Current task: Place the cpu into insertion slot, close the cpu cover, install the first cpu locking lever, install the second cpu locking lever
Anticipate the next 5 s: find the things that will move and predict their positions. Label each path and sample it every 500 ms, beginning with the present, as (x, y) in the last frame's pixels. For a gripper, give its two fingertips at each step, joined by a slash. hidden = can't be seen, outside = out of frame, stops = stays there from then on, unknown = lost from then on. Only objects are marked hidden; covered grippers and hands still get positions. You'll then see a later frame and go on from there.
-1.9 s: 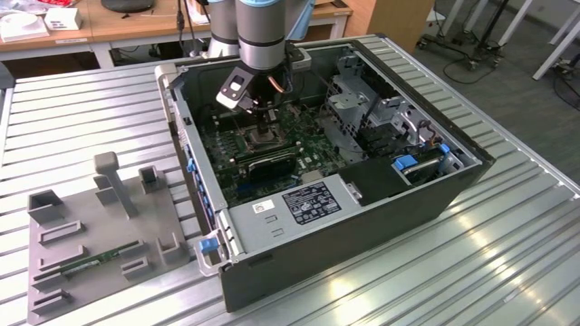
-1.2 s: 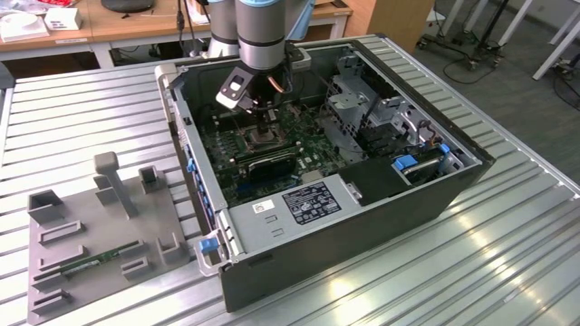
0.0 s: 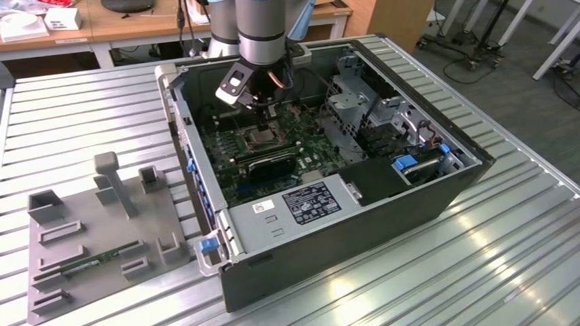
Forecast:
gripper: (265, 133)/(265, 133) (265, 133)/(265, 133) (265, 133)/(265, 132) (265, 131)/(265, 131) (265, 131)/(265, 130) (265, 129)/(265, 129) (265, 129)/(265, 129) (265, 128)/(265, 128) (265, 126)/(265, 126) (265, 123)/(265, 123) (265, 120)/(265, 120)

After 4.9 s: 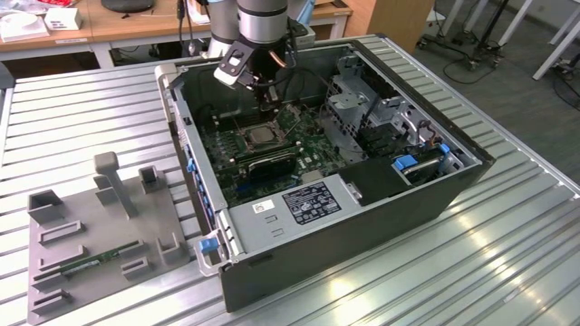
gripper: (265, 121)/(265, 121) (265, 118)/(265, 118) (265, 118)/(265, 118) (266, 118)/(266, 118) (268, 117)/(267, 117) (269, 117)/(269, 117) (269, 117)/(269, 117) (270, 117)/(270, 117) (273, 116)/(272, 116) (277, 115)/(277, 115) (283, 113)/(283, 113)

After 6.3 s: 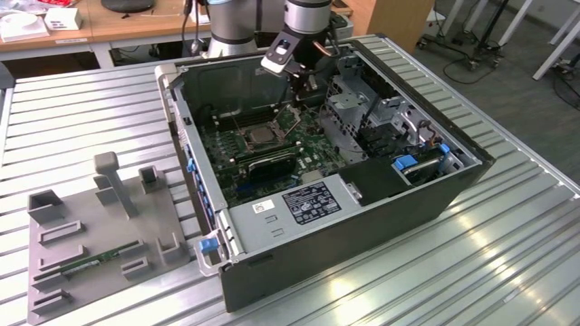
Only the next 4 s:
gripper: (299, 109)/(299, 109) (303, 108)/(303, 108) (304, 109)/(304, 108) (304, 111)/(304, 111) (304, 114)/(303, 113) (304, 114)/(303, 114) (302, 114)/(302, 114) (296, 116)/(296, 116) (288, 118)/(288, 118)

